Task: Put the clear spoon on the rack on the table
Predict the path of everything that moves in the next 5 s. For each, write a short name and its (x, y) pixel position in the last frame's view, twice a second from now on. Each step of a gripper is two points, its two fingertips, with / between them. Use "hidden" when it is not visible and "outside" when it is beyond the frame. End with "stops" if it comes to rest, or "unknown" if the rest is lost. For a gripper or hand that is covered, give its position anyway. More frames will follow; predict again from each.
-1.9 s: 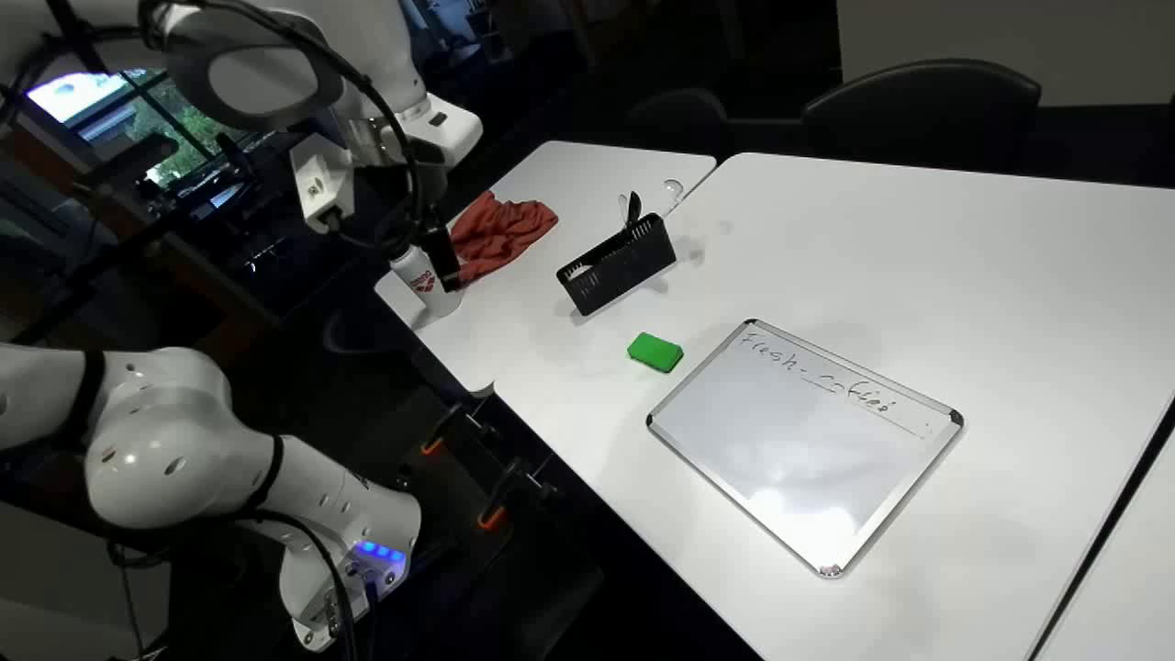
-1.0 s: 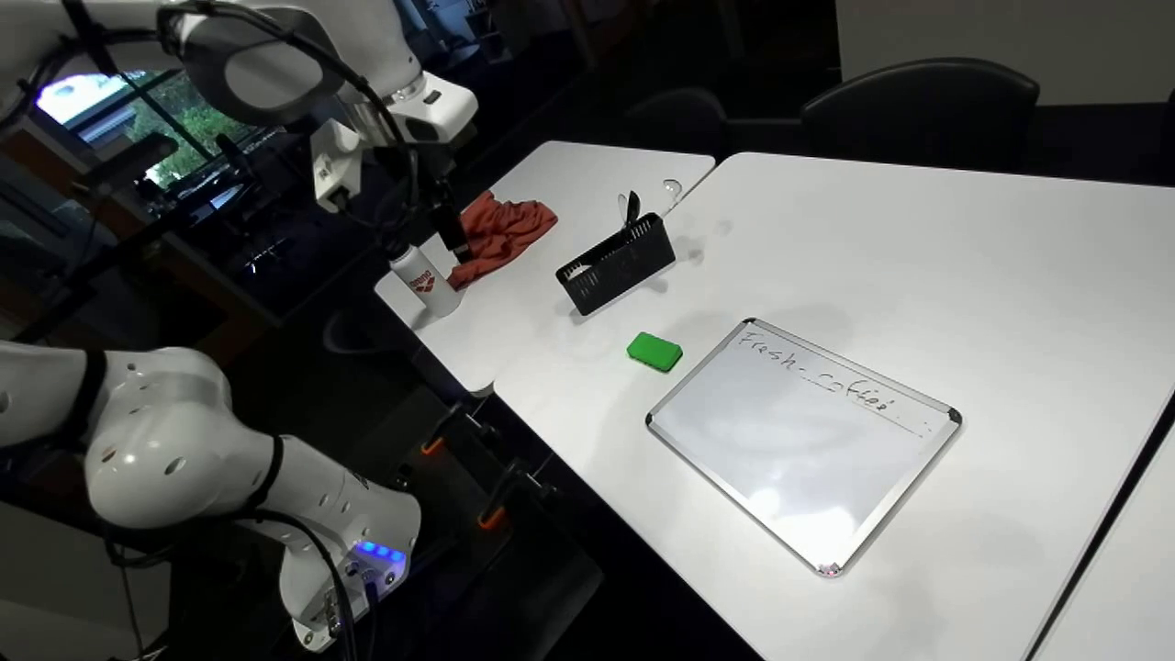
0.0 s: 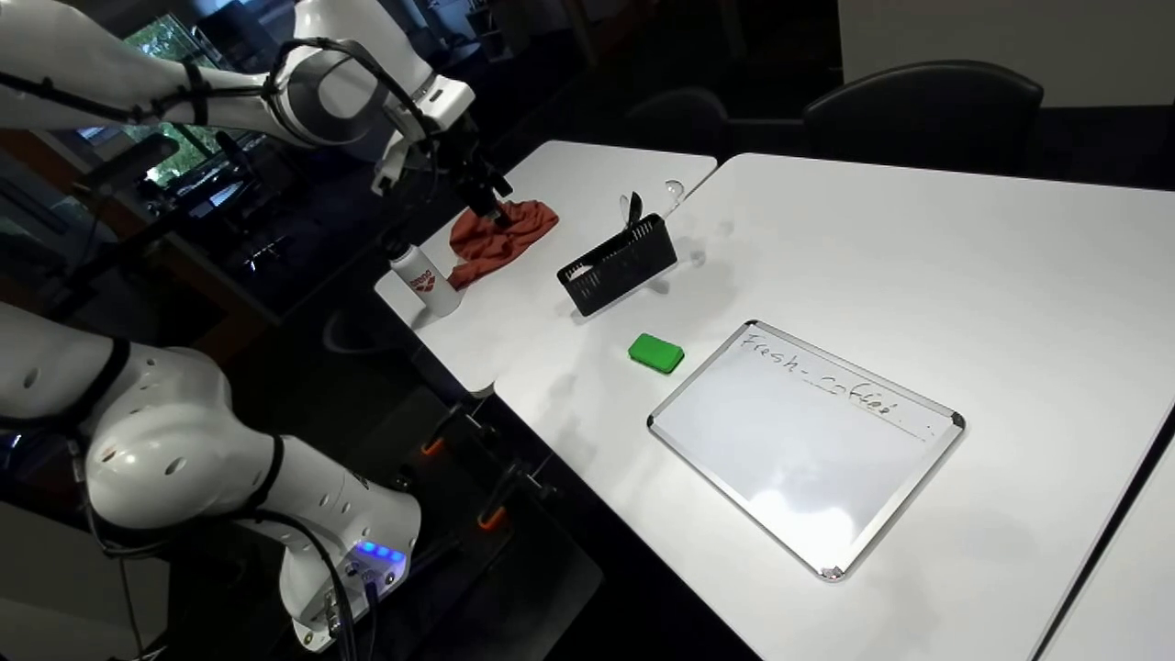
gripper: (509, 223)/(508, 193) (513, 224)/(516, 197) (541, 220)/(545, 194) (566, 227)/(569, 201) (569, 227)/(572, 202) (581, 226)/(590, 199) (591, 231)/(602, 205) (595, 227)/(605, 204) (606, 237)/(615, 216) (611, 239)/(620, 218) (616, 238)/(623, 220)

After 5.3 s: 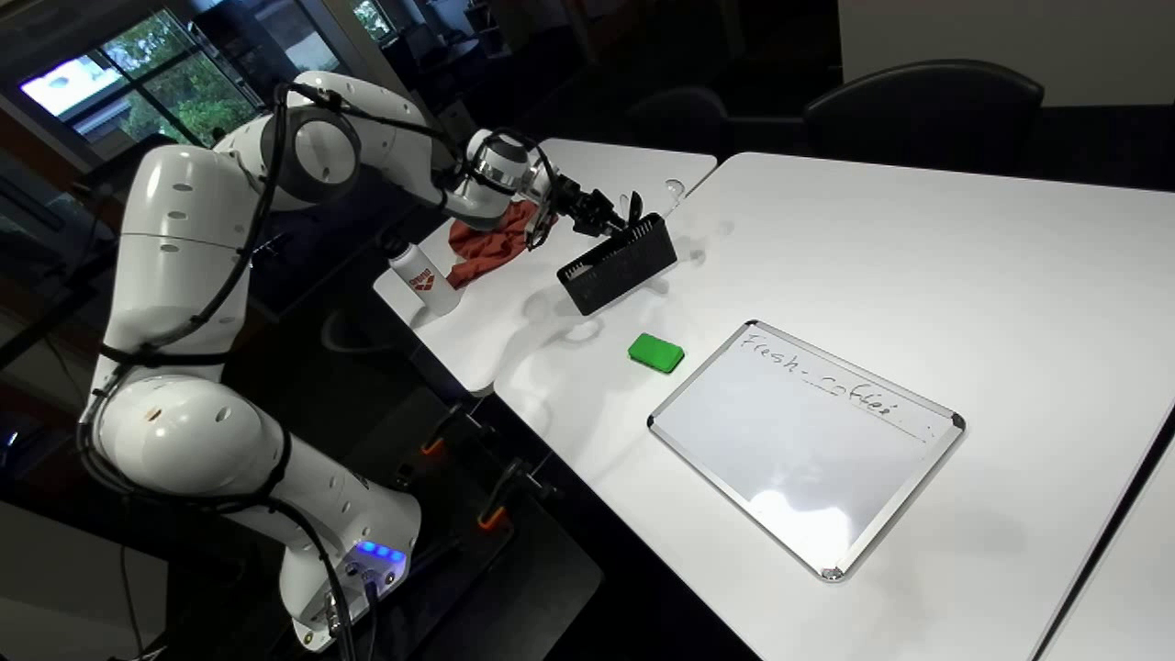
clear plastic spoon: (622, 235) (609, 224) (596, 212) (579, 190) (558, 162) (555, 163) (572, 198) (589, 233) (602, 258) (613, 278) (623, 298)
gripper: (621, 236)/(625, 227) (622, 232)/(623, 229) (604, 216)/(605, 213) (573, 174)/(574, 171) (541, 147)/(542, 143) (566, 155)/(567, 149) (595, 214)/(595, 208) (602, 242)/(603, 236) (609, 252)/(609, 247) (617, 274)/(615, 269) (634, 299)/(633, 294)

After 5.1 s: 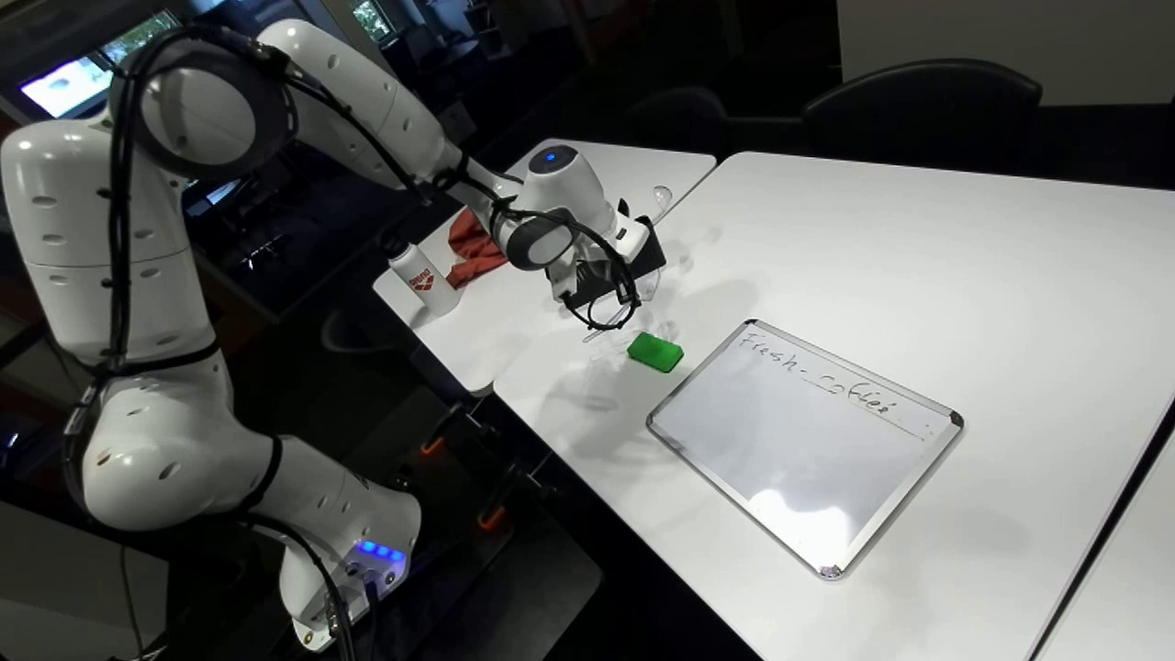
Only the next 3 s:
gripper: (638, 306)/(636, 301) (643, 309)/(641, 304) (643, 302)/(641, 298) (644, 311)/(643, 307) (649, 317)/(646, 304) (630, 276)/(625, 254) (594, 225)/(595, 204)

